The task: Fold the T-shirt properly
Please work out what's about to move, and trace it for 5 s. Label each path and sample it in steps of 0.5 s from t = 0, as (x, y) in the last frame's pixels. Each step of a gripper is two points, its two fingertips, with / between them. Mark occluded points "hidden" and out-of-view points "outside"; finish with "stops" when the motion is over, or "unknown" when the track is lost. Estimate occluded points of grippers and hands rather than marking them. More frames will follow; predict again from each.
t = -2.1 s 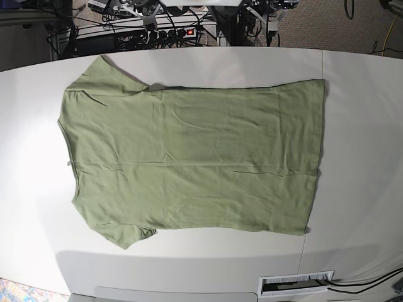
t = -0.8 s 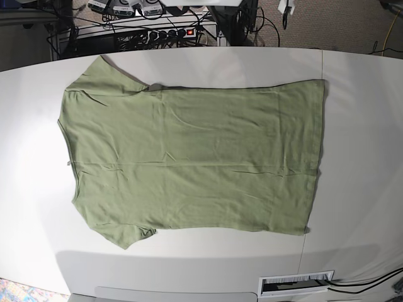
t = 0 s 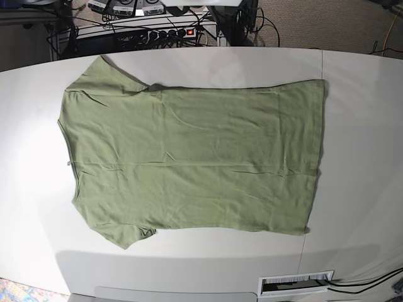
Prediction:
robot's left gripper: outside outside (312, 12)/(311, 11) (310, 43)/(309, 42) (296, 64)/(293, 60) (298, 78)/(292, 70) (299, 81)/(294, 72) (306, 90)/(302, 81) (306, 86)/(302, 76) (309, 91)/(305, 82) (311, 99)/(308, 91)
robot's right gripper: outside (89, 1)/(88, 1) (83, 24)/(82, 25) (80, 46)/(79, 46) (68, 56)/(68, 56) (58, 67)/(58, 67) (67, 59)/(63, 64) (63, 65)/(59, 70) stops

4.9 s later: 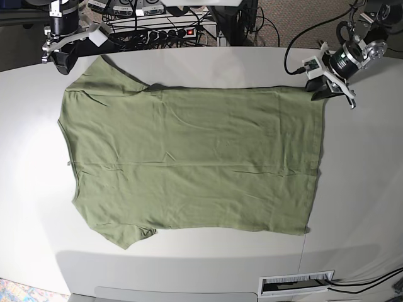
green T-shirt: (189, 157) (189, 157) (190, 157) (190, 157) (190, 157) (190, 156) (190, 153) (190, 147) (189, 137) (197, 130) (194, 147)
robot's left gripper: (310, 96)/(306, 87) (309, 92)/(309, 91) (308, 89)/(308, 87) (308, 89)/(308, 87) (308, 89)/(308, 87) (307, 83)/(307, 81) (307, 79)/(306, 78) (307, 79)/(306, 78) (308, 72)/(308, 71) (323, 63)/(322, 61) (324, 109)/(323, 108)
robot's right gripper: (61, 66)/(58, 71) (62, 61)/(58, 68) (71, 63)/(64, 76) (68, 64)/(61, 77) (75, 74)/(69, 86) (77, 70)/(77, 70) (82, 68)/(78, 80) (81, 78)/(79, 83) (80, 65)/(80, 65) (78, 61)/(78, 62) (69, 86)/(68, 86)

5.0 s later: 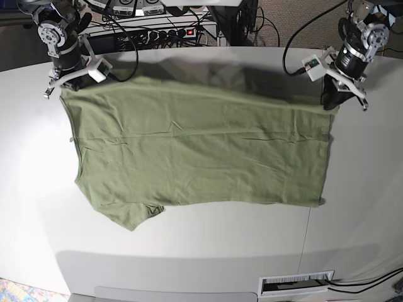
green T-shirt: (194, 147) (197, 152) (193, 153) (192, 152) (191, 152) (191, 152) (191, 152) (191, 152) (190, 146) (192, 128) (195, 120)
robot's left gripper: (324, 109)/(323, 108) (326, 136)/(325, 135) (317, 137)/(316, 136) (309, 135)/(306, 132) (310, 139)/(304, 133) (316, 144)/(310, 135) (303, 123)/(302, 123) (304, 120)/(304, 119) (300, 100)/(300, 99) (310, 73)/(310, 72) (313, 72)/(313, 71)
robot's right gripper: (69, 86)/(68, 86) (75, 98)/(75, 99) (70, 105)/(69, 106) (64, 107)/(59, 111) (61, 114)/(60, 114) (63, 120)/(63, 120) (76, 128)/(76, 128) (82, 117)/(82, 117) (79, 111)/(78, 111) (75, 91)/(75, 92) (84, 89)/(84, 90)

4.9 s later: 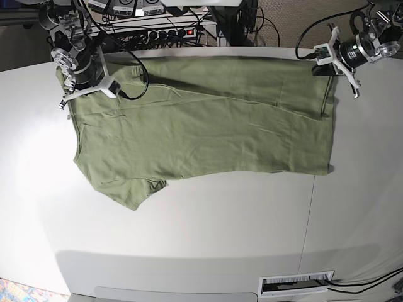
robot's left gripper: (313, 71)/(313, 70) (329, 104)/(329, 103) (351, 160)/(346, 155) (336, 179)/(327, 173) (329, 181)/(318, 173) (323, 174)/(312, 167) (315, 171)/(314, 170) (318, 169)/(317, 169) stops
robot's right gripper: (84, 88)/(84, 89) (73, 109)/(73, 109) (85, 120)/(84, 121) (92, 126)/(91, 127) (91, 125)/(90, 126) (91, 125)/(89, 126) (87, 135)/(86, 136) (85, 177)/(75, 181) (100, 196)/(91, 198) (90, 181)/(81, 184) (87, 186)/(78, 188)

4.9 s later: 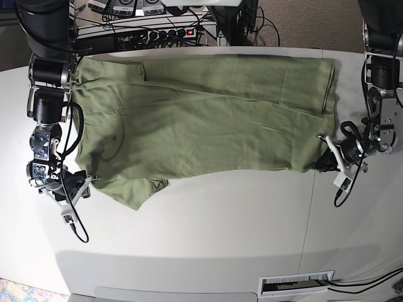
green T-shirt: (196, 120) (197, 120) (198, 120) (202, 120) (203, 120) (199, 117) (196, 115) (196, 115) (196, 114) (194, 112) (192, 111)
robot's left gripper: (318, 169)/(317, 168) (318, 169)/(317, 168) (318, 169)/(317, 168) (335, 171)/(334, 170) (325, 157)/(324, 157) (321, 124)/(321, 124) (320, 121)/(319, 120) (320, 120)/(319, 120) (320, 121)/(320, 120) (320, 121)/(320, 121) (316, 122)/(315, 121)
robot's right gripper: (87, 187)/(78, 189) (93, 174)/(85, 176) (103, 176)/(102, 176) (94, 180)/(93, 180) (88, 189)/(87, 190) (104, 190)/(93, 193) (120, 196)/(109, 200) (121, 187)/(111, 191) (119, 178)/(116, 179) (116, 171)/(114, 171) (103, 173)/(102, 174)

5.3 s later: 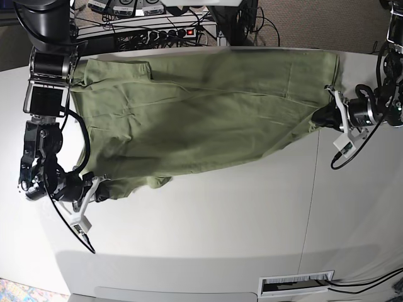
green T-shirt: (191, 112) (189, 108) (189, 103) (190, 98) (192, 94) (191, 92) (188, 91) (188, 89) (188, 89) (190, 89) (191, 88)
robot's left gripper: (313, 123)/(312, 122) (321, 120)/(320, 119) (330, 98)/(330, 97) (329, 85)/(328, 84) (329, 83)/(328, 82) (329, 84)/(328, 83) (329, 84)/(328, 83) (329, 84)/(328, 83) (331, 89)/(324, 78) (329, 89)/(322, 77) (321, 70)/(315, 58)
robot's right gripper: (105, 187)/(103, 187) (104, 176)/(103, 176) (102, 162)/(100, 162) (101, 147)/(99, 147) (112, 141)/(110, 142) (97, 136)/(96, 137) (89, 149)/(88, 150) (90, 135)/(89, 135) (88, 135)/(84, 137) (130, 149)/(127, 152) (172, 112)/(170, 114)

